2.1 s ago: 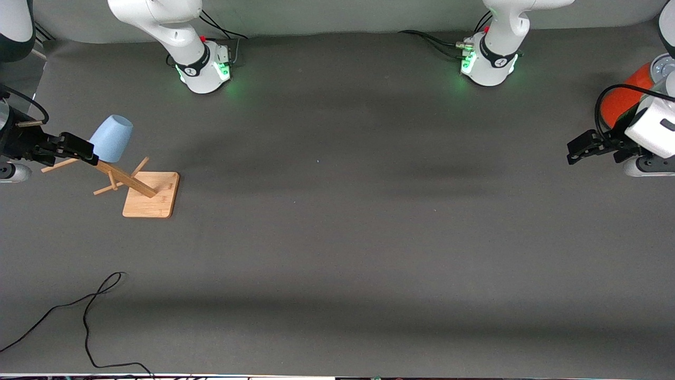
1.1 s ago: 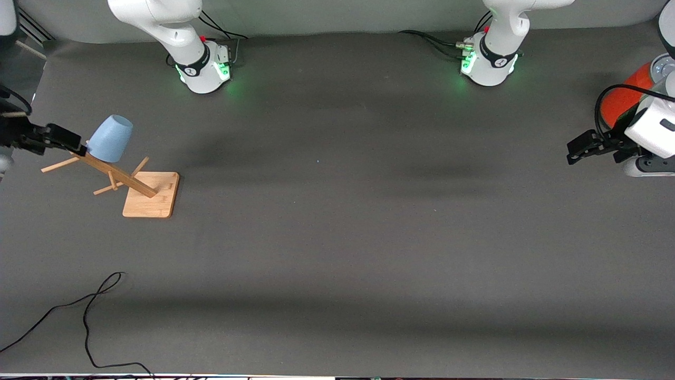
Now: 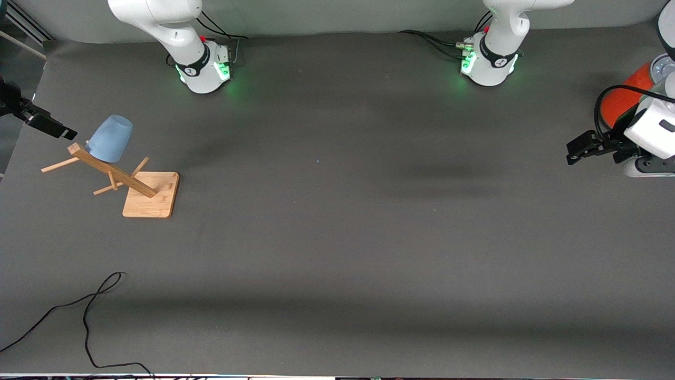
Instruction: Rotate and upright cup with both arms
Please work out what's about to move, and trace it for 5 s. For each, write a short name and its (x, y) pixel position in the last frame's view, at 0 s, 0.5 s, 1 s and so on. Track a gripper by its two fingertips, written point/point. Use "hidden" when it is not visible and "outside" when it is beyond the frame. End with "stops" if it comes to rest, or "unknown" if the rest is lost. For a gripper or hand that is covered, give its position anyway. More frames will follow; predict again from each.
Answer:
light blue cup: (111, 138) (111, 138) (111, 138) (111, 138) (110, 137) (119, 125) (147, 102) (231, 87) (328, 116) (365, 148) (374, 163)
robot's left gripper: (571, 161)/(614, 159) (571, 161)/(614, 160) (571, 165)/(613, 163) (580, 177)/(623, 175) (610, 178)/(654, 173) (602, 185)/(644, 180) (600, 186)/(641, 181) (589, 172)/(632, 169) (582, 172)/(625, 170) (583, 172)/(626, 171) (589, 171)/(633, 171)
robot's right gripper: (48, 118)/(73, 136) (69, 118)/(89, 140) (93, 126)/(111, 147) (101, 130)/(118, 150) (105, 133)/(119, 150) (100, 121)/(114, 139) (139, 98)/(151, 119) (224, 79)/(233, 103) (320, 106)/(326, 131) (362, 140)/(363, 162) (370, 155)/(370, 175)

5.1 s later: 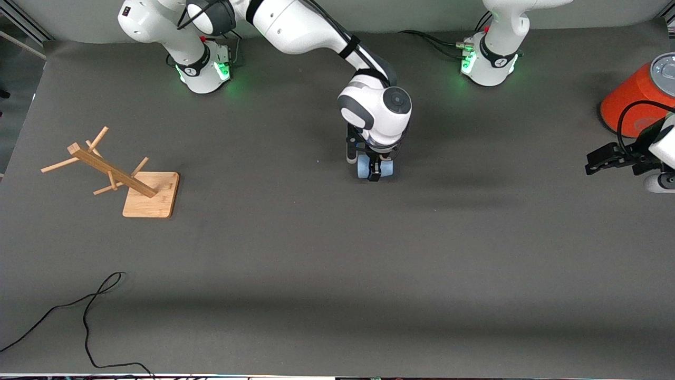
light blue cup: (376, 167) (376, 170) (376, 174) (377, 185) (377, 191) (378, 197) (379, 199) (379, 199) (381, 200) (387, 201) (395, 198)
robot's left gripper: (589, 171)/(633, 171) (589, 164)/(632, 165) (589, 159)/(633, 161) (542, 156)/(587, 159) (512, 163)/(556, 165) (439, 193)/(479, 194) (358, 212)/(390, 210) (355, 207)/(380, 209) (366, 198)/(384, 205) (383, 204)/(386, 206) (400, 199)/(402, 199)
robot's right gripper: (370, 158)/(370, 178) (369, 159)/(370, 182) (373, 159)/(373, 183) (360, 131)/(362, 159) (279, 126)/(292, 160) (168, 140)/(193, 170) (68, 157)/(100, 175) (45, 170)/(82, 174) (41, 175)/(81, 175) stops

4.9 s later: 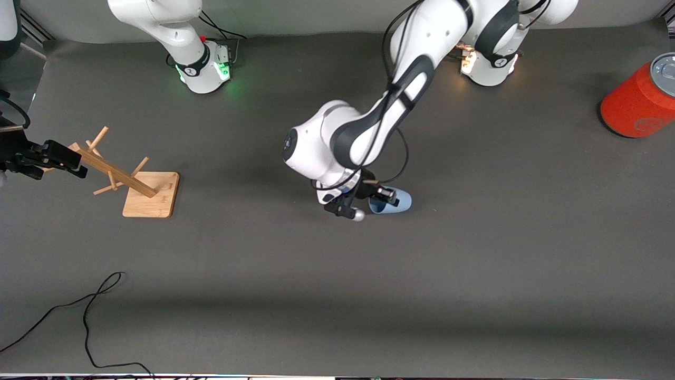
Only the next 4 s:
light blue cup: (390, 201) (428, 190) (430, 187) (384, 197) (369, 205) stops
robot's left gripper: (396, 202)/(397, 203) (448, 186)/(451, 186) (450, 182)/(452, 182) (385, 197)/(387, 196) (377, 207)/(381, 206) (375, 208)/(400, 198) (470, 213)/(508, 201) (562, 214)/(604, 205) (583, 181)/(627, 173)

